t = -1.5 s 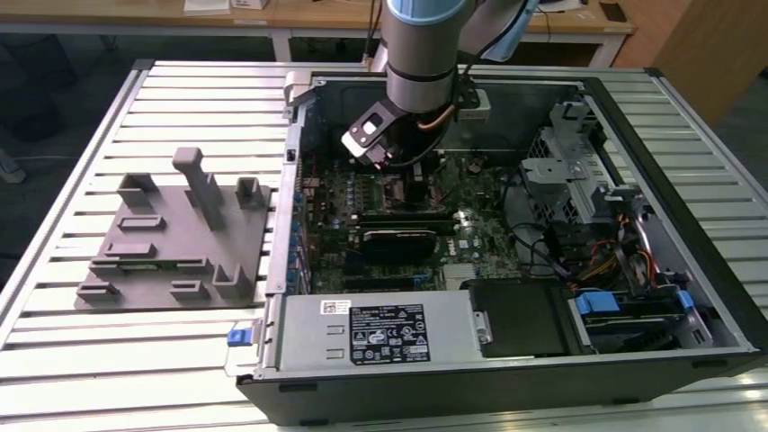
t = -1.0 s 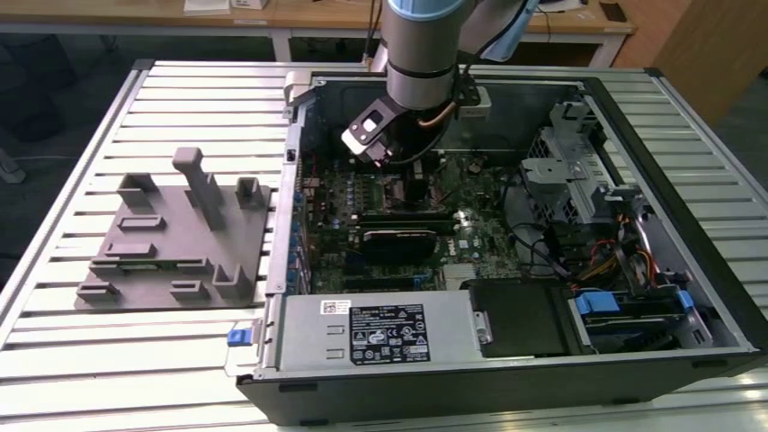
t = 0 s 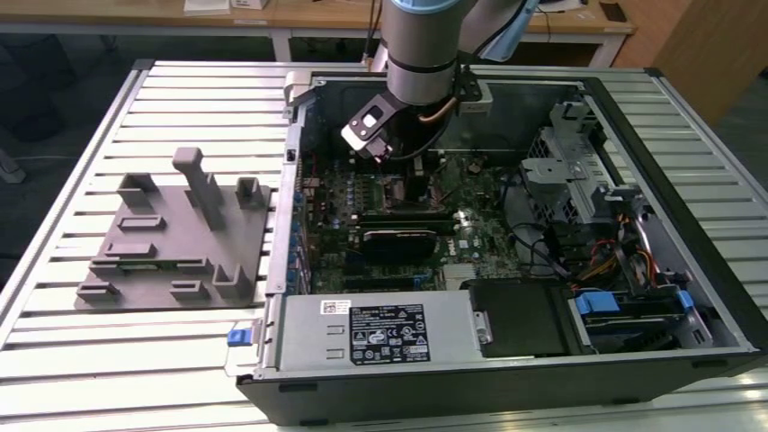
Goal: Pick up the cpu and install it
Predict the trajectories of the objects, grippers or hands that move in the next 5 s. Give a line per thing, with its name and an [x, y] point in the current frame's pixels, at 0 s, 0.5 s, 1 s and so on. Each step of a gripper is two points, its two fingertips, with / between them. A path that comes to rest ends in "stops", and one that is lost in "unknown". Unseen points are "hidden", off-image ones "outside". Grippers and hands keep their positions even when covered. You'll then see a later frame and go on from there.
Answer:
gripper: [411, 202]/[408, 177] [410, 199]/[408, 183] [410, 195]/[409, 187] [409, 191]/[409, 191] [409, 191]/[409, 191] [409, 192]/[409, 192] [409, 193]/[409, 193] [409, 193]/[409, 193] [410, 189]/[410, 189] [411, 182]/[411, 181] [412, 173]/[412, 173]

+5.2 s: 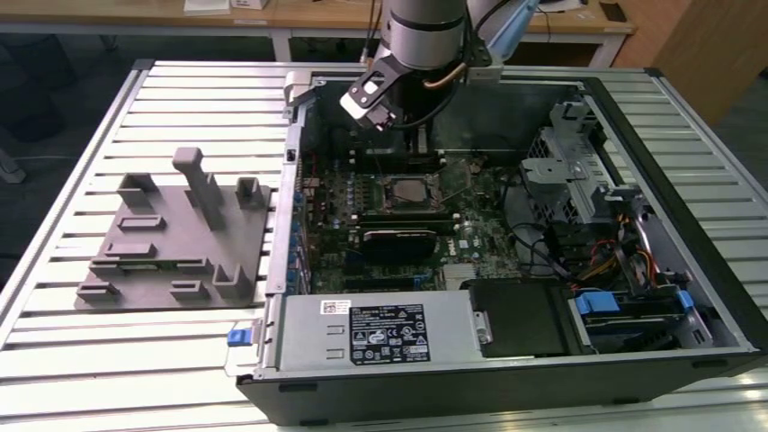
gripper: [413, 171]/[413, 171] [413, 170]/[413, 169] [413, 170]/[413, 169] [413, 170]/[413, 169] [418, 170]/[418, 169] [425, 169]/[425, 169] [430, 169]/[430, 169] [435, 169]/[435, 169] [440, 169]/[440, 169] [445, 169]/[445, 169] [452, 169]/[452, 169]

